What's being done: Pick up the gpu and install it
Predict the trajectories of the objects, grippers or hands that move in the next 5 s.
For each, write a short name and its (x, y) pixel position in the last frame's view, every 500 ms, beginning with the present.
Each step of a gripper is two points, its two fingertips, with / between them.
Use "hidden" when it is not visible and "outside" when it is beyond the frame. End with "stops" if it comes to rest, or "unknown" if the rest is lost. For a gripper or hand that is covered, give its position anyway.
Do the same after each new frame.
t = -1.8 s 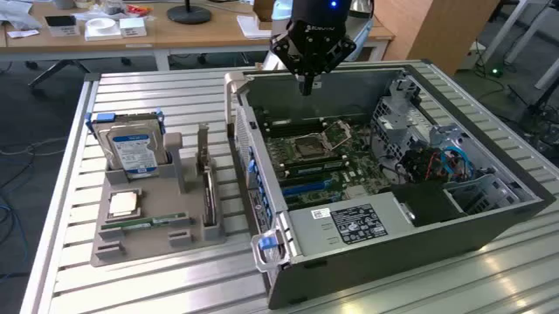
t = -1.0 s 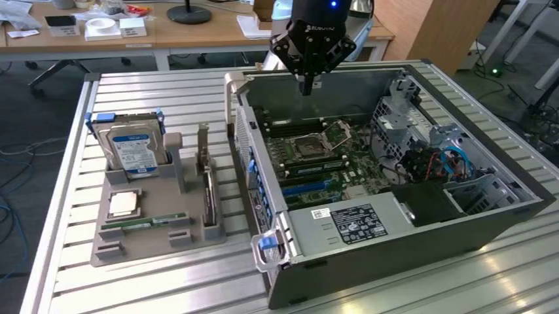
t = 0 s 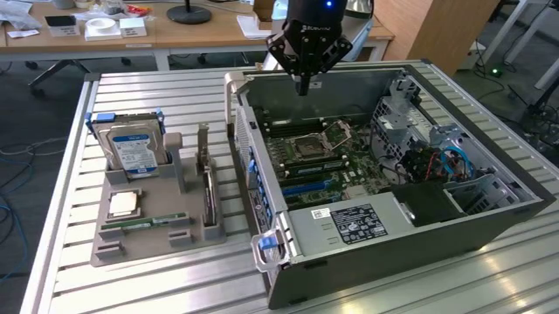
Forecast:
gripper: (301, 94)/(301, 94) (298, 94)/(298, 94) (297, 94)/(296, 94) (295, 94)/(295, 94) (294, 94)/(294, 94) (292, 95)/(292, 95) (290, 95)/(290, 95) stops

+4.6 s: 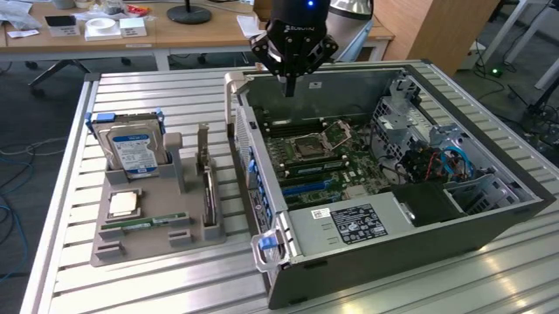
gripper: (287, 95)/(287, 95) (286, 95)/(286, 95) (283, 95)/(283, 95) (281, 96)/(280, 96) (278, 96)/(278, 96) (276, 96)/(275, 96) (274, 96)/(274, 96) (272, 96)/(272, 96) (270, 97)/(270, 97) (266, 97)/(266, 97) (259, 98)/(259, 98)

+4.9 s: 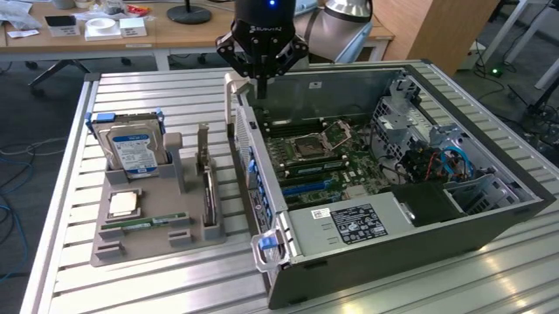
gripper: (261, 97)/(260, 97) (255, 98)/(254, 98) (251, 98)/(251, 98) (249, 99)/(249, 99) (245, 99)/(244, 99) (243, 99)/(242, 99) (242, 99)/(241, 99) (240, 99)/(239, 99) stops

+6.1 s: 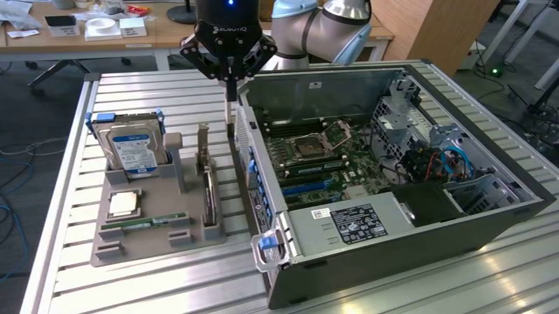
gripper: (232, 100)/(232, 100) (231, 100)/(231, 100) (231, 100)/(230, 100) (229, 100)/(229, 100) (225, 101)/(225, 101) (220, 101)/(219, 101) (213, 102)/(213, 102) (208, 102)/(208, 102) stops

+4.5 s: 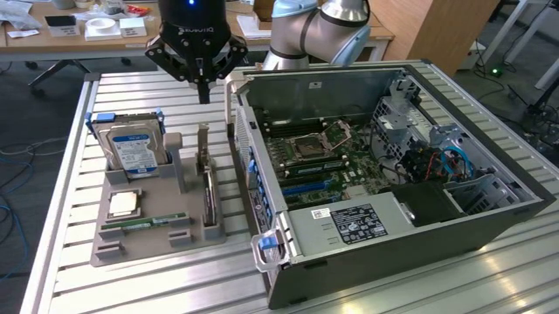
gripper: (205, 103)/(205, 103) (205, 104)/(205, 104) (204, 106)/(204, 106) (203, 108)/(202, 108) (201, 109)/(201, 109) stops

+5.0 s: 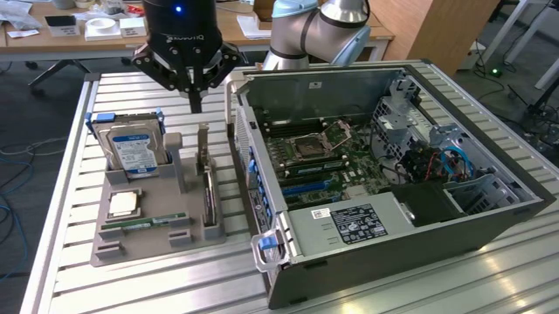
gripper: (198, 112)/(198, 112) (196, 112)/(195, 112) (195, 112)/(194, 112) (195, 112)/(194, 112) (194, 113)/(194, 113) (194, 114)/(193, 114) (193, 116)/(193, 116) (192, 119)/(192, 119) (192, 122)/(192, 122) stops

